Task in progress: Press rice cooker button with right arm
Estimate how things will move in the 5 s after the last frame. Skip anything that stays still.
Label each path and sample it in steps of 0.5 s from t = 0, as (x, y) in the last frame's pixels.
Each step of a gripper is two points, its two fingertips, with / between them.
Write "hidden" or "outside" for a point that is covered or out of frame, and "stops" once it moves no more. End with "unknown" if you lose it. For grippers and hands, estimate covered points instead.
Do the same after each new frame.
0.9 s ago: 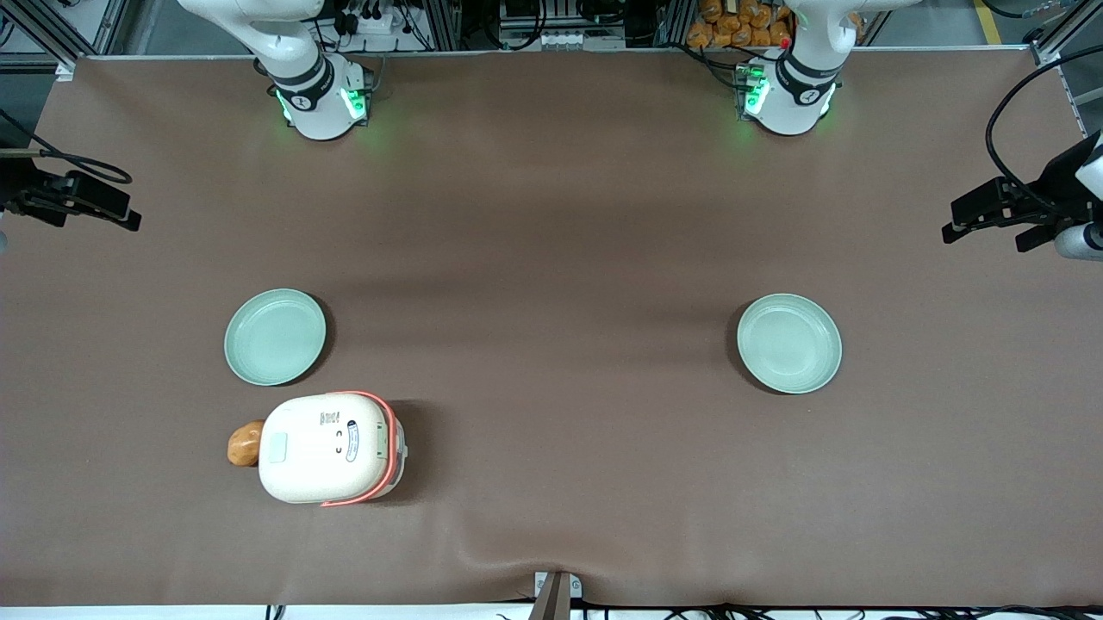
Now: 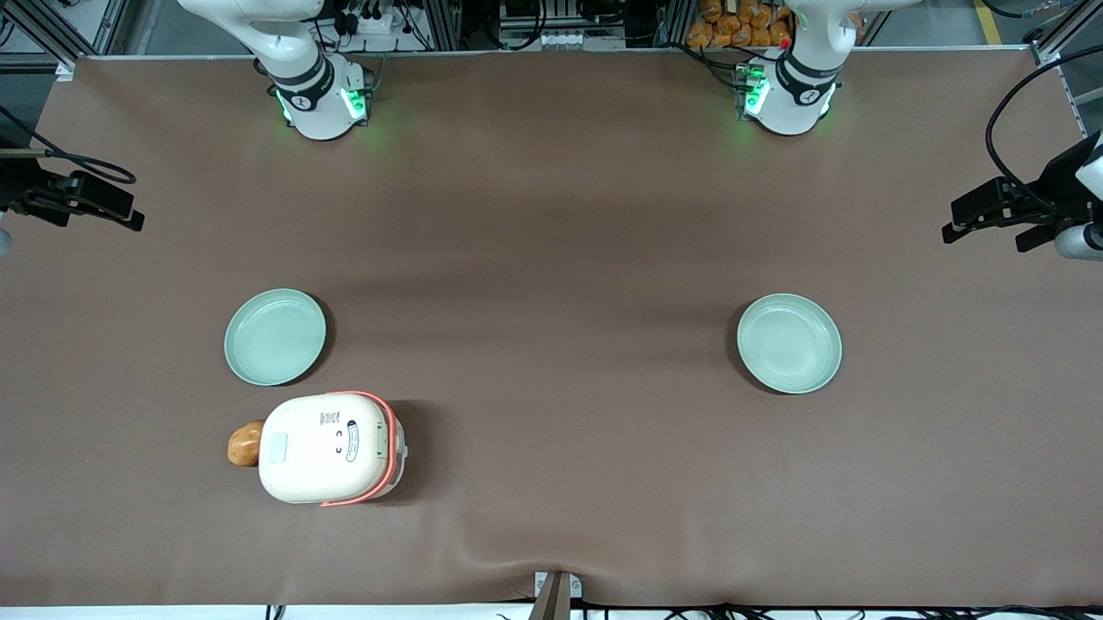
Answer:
gripper: (74, 221)/(141, 225) (97, 224)/(159, 223) (99, 268)/(160, 265) (148, 366)/(198, 363) (224, 438)/(228, 437) (251, 453)/(252, 453) (268, 450)/(269, 450) (275, 449)/(276, 449) (277, 450)/(279, 450) (269, 457)/(273, 456) (220, 430)/(265, 423)

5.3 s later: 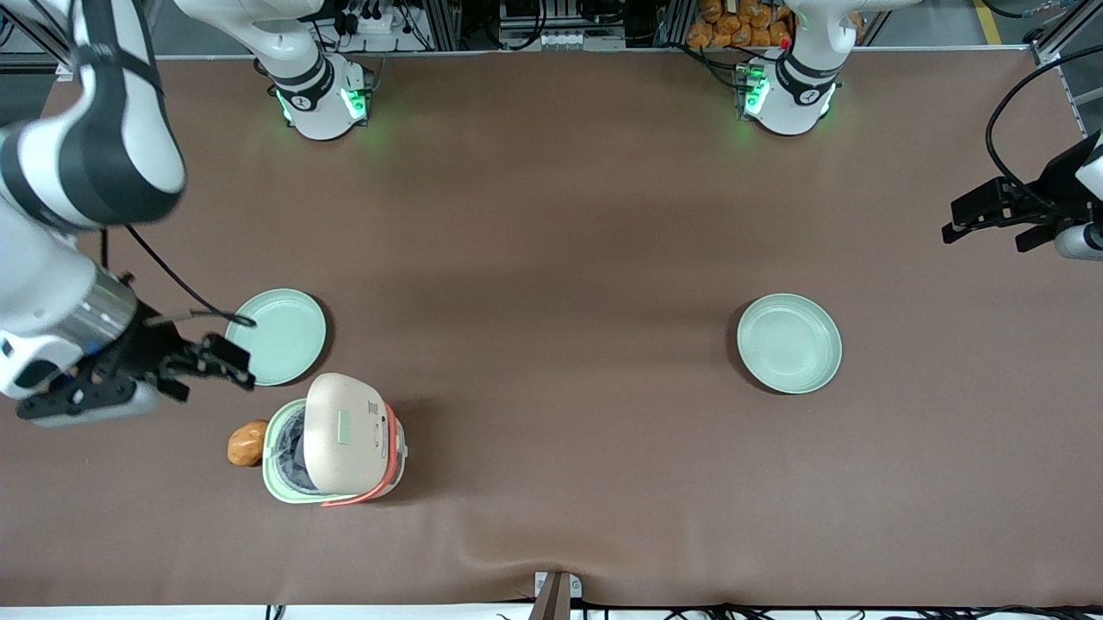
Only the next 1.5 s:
gripper: (191, 396)/(252, 386) (135, 283)/(200, 271) (75, 219)/(147, 213) (48, 215)/(119, 214)

